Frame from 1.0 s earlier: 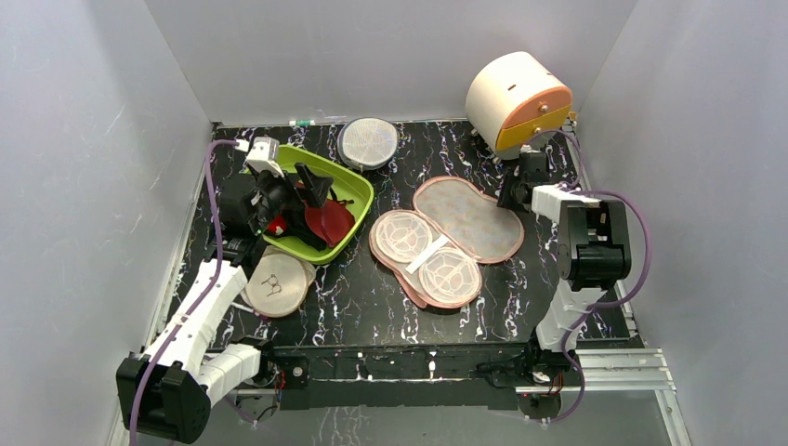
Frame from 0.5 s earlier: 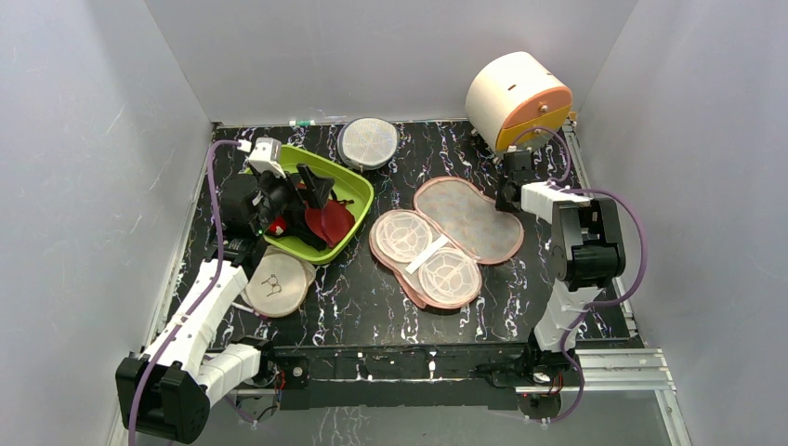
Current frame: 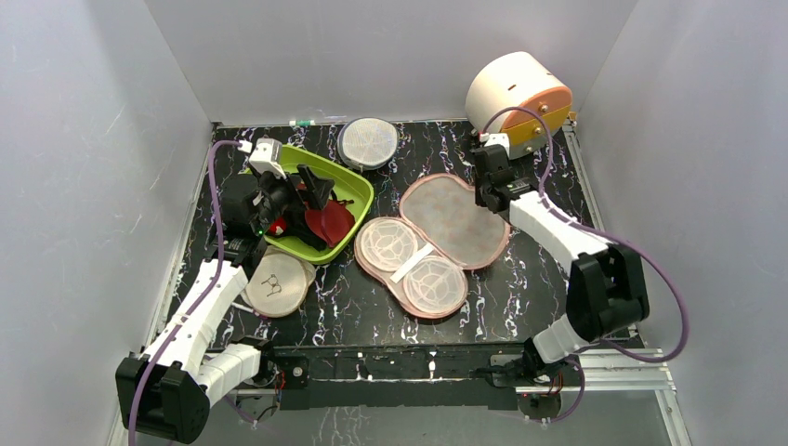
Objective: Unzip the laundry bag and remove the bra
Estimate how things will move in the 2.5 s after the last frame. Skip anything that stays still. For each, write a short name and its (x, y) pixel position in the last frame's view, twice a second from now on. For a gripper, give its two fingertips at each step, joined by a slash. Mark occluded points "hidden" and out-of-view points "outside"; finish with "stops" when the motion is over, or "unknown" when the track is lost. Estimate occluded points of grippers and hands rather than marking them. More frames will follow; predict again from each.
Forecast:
pink patterned mesh laundry bag: (432, 244) (450, 230) (440, 241) (438, 248) stops
robot's right gripper: (489, 194)/(489, 194) (489, 179)/(489, 179) (447, 212)/(447, 212) (439, 257)/(439, 257) (435, 280)/(439, 280) (424, 237)/(452, 232)

